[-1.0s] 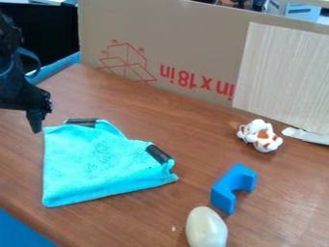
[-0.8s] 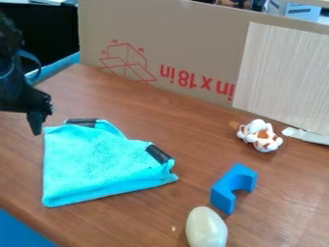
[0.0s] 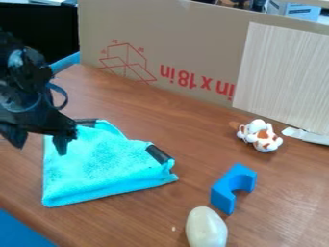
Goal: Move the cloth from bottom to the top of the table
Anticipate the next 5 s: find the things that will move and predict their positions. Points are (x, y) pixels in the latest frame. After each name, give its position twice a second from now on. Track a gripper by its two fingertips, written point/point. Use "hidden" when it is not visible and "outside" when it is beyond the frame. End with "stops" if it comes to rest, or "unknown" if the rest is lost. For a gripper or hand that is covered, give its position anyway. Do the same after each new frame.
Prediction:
turquoise folded cloth: (102, 163) (102, 163) (102, 163) (102, 163) (108, 150) (113, 133) (116, 120) (117, 113) (109, 132) (101, 150) (100, 152)
black robot gripper: (20, 149)/(63, 155) (38, 153)/(78, 158) (53, 156)/(91, 159) (63, 169)/(101, 174) (74, 159)/(109, 162) (83, 143)/(117, 145) (89, 131)/(121, 131) (92, 124)/(123, 124) (79, 141)/(113, 143) (67, 158)/(102, 162) (65, 160)/(101, 164)

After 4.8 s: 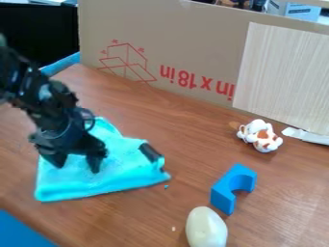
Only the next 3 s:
turquoise folded cloth: (96, 160) (106, 139) (115, 118) (115, 125) (106, 152) (99, 169) (109, 156)
black robot gripper: (60, 168)/(96, 173) (74, 149)/(108, 151) (89, 129)/(121, 129) (86, 136)/(118, 136) (70, 161)/(105, 165) (62, 179)/(98, 184) (73, 166)/(110, 169)

